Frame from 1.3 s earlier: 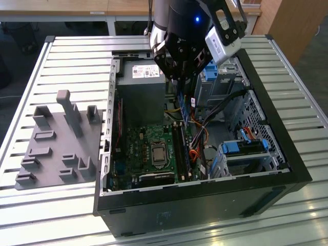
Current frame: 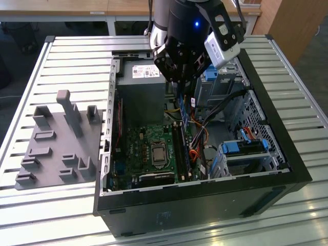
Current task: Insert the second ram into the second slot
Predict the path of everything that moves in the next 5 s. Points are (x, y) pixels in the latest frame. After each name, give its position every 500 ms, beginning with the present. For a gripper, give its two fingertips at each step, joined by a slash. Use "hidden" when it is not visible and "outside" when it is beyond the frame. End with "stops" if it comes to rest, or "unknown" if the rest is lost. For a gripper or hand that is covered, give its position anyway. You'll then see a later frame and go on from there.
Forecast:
blue RAM stick: (181, 104) (181, 104) (181, 104) (181, 105) (181, 105) (181, 106) (181, 107) (181, 109) (181, 110) (181, 112) (181, 113)
black robot gripper: (178, 98)/(182, 98) (178, 99)/(182, 98) (178, 99)/(182, 99) (178, 100)/(182, 99) (178, 100)/(182, 100) (178, 101)/(182, 100) (179, 102)/(183, 101) (179, 103)/(183, 103) (179, 105)/(183, 104) (178, 106)/(183, 106) (178, 108)/(182, 107)

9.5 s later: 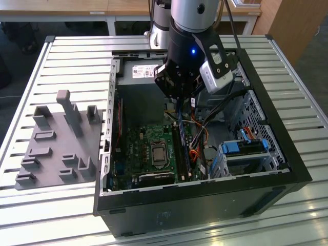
blue RAM stick: (180, 118) (180, 119) (180, 120) (180, 120) (180, 121) (180, 121) (180, 122) (180, 123) (180, 124) stops
black robot gripper: (178, 113)/(182, 113) (178, 114)/(182, 113) (177, 114)/(181, 114) (177, 115)/(181, 114) (177, 116)/(181, 115) (177, 116)/(181, 116) (177, 117)/(181, 116) (177, 118)/(181, 117) (177, 119)/(181, 118) stops

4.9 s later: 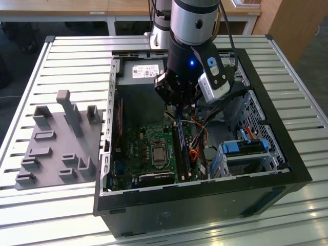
blue RAM stick: (180, 126) (180, 126) (180, 127) (180, 128) (179, 129) (179, 129) (179, 130) (179, 131) (179, 132) (179, 133) (179, 134)
black robot gripper: (177, 120)/(181, 120) (177, 121)/(181, 121) (177, 122)/(181, 121) (177, 123)/(181, 122) (177, 124)/(181, 123) (177, 124)/(181, 124) (177, 125)/(181, 125) (177, 126)/(181, 125) (177, 127)/(181, 126) (177, 128)/(181, 127) (176, 129)/(181, 129)

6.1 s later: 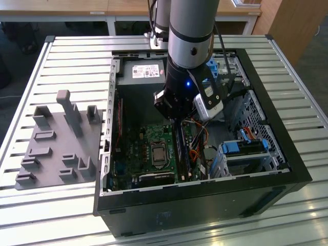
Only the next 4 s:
blue RAM stick: (178, 138) (179, 140) (180, 141) (180, 142) (180, 144) (180, 145) (180, 146) stops
black robot gripper: (176, 133)/(180, 132) (176, 135)/(181, 134) (177, 136)/(181, 136) (177, 137)/(181, 137) (178, 139)/(181, 138) (178, 140)/(181, 140) (178, 142)/(181, 141) stops

